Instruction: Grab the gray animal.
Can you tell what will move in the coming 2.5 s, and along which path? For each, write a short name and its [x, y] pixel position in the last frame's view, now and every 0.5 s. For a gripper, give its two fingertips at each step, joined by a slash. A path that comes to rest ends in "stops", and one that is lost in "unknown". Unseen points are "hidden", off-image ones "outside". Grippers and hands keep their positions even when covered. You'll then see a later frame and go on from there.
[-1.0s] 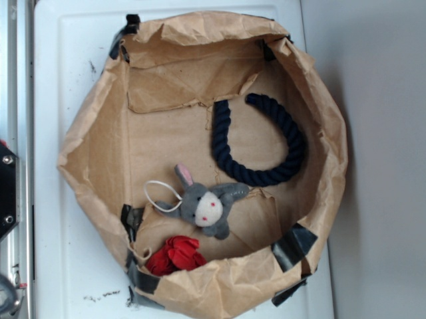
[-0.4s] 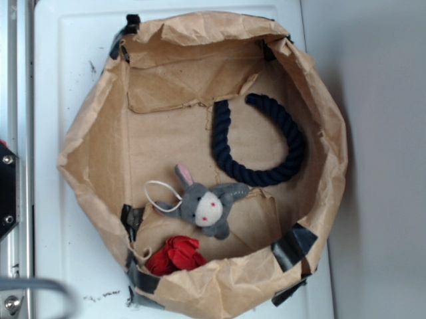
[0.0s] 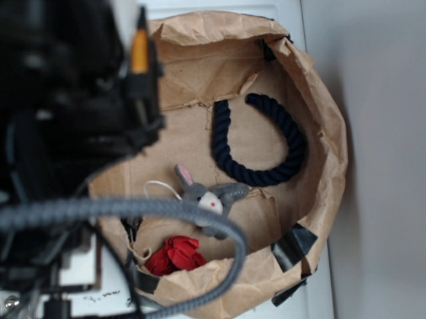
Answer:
gray plush bunny: [204, 205] [202, 206] [200, 208] [198, 210] [194, 209] [181, 197]
black robot gripper: [142, 8]/[80, 27] [163, 65]/[116, 88] [183, 123]/[153, 150] [204, 180]/[190, 211] [202, 192]/[193, 220] [189, 182]/[179, 208]

